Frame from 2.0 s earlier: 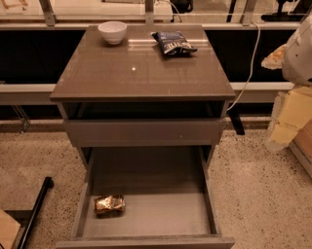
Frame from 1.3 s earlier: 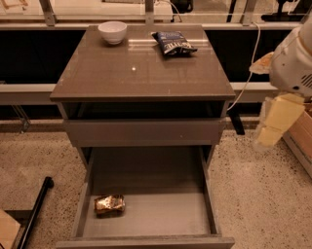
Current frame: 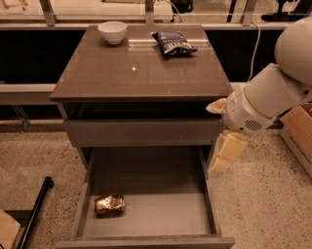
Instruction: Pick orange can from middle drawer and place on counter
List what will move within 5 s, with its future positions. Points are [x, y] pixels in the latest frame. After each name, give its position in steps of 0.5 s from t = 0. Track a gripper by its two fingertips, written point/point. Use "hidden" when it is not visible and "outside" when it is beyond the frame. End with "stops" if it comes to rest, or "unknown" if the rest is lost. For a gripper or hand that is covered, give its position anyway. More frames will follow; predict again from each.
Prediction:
robot gripper with yellow fingers: [213, 174]/[207, 108] [188, 188]/[187, 127] [164, 203]/[166, 146] [146, 210]/[153, 159] [137, 213]/[143, 165] [129, 216]/[132, 170] [121, 216]/[126, 174] [120, 217]/[125, 175] [117, 218]/[124, 177] [116, 218]/[125, 177] [112, 215]/[121, 179]

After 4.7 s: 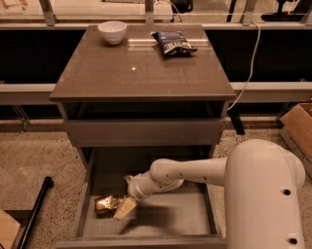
orange can: [110, 204] [110, 203] [110, 202] [109, 199] [112, 197] [116, 195] [124, 195] [133, 182] [140, 144] [140, 118] [140, 115]
robot gripper with yellow fingers: [116, 218]/[125, 178] [111, 213]/[119, 180] [106, 209]/[113, 183] [103, 204]/[108, 186] [106, 202]/[110, 186] [110, 200]/[114, 184] [117, 199]/[122, 183] [125, 188]/[130, 168] [132, 152]/[136, 130] [132, 128]/[135, 105] [132, 124]/[135, 101]

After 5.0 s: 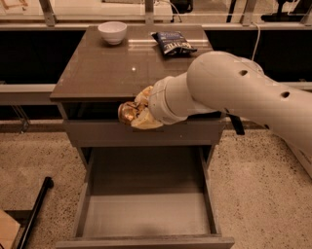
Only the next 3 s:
orange can: [140, 115] [133, 101] [125, 87] [122, 75] [128, 65] [134, 67] [139, 70]
robot gripper with yellow fingers: [132, 124]/[135, 101] [124, 110]/[128, 86] [117, 96]/[122, 72] [114, 82]/[119, 60] [119, 71]/[126, 51] [120, 73]/[128, 46] [120, 74]/[130, 41]

